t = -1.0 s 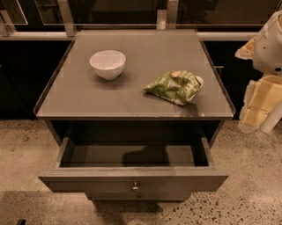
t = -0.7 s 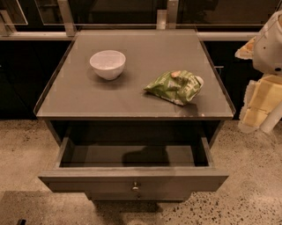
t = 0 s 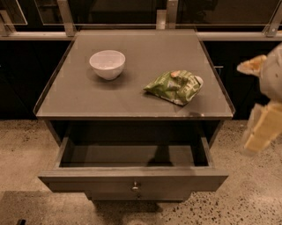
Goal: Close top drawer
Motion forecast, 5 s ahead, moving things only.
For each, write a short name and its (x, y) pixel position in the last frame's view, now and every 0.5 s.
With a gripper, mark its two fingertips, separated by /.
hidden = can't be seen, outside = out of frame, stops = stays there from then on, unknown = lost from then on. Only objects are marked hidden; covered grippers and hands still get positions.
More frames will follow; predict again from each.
gray drawer with metal knob: (135, 157) (135, 157) (135, 157) (135, 157) (135, 157) (135, 157) (135, 157) (135, 157) (135, 154) (135, 153) (135, 151)
robot gripper with yellow fingers: (238, 69)/(247, 152) (223, 121)/(229, 195) (213, 149)/(214, 199) (208, 162)/(206, 186) (207, 172)/(206, 177) (213, 194)/(214, 200) (212, 198)/(213, 204) (207, 193)/(208, 198) (204, 182)/(203, 186) (203, 180)/(203, 184) (203, 175)/(202, 179)

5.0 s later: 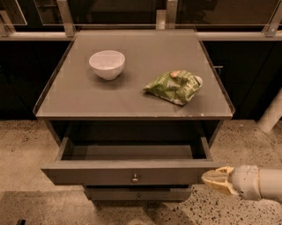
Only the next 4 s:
gray drawer with metal knob: (135, 151) (135, 143) (135, 138) (135, 134) (135, 131) stops
robot gripper with yellow fingers: (203, 175)/(202, 179) (200, 164)/(200, 168) (198, 156)/(197, 160) (197, 150)/(196, 153) (197, 145)/(197, 148) (201, 151)/(200, 154) (212, 169)/(212, 174) stops

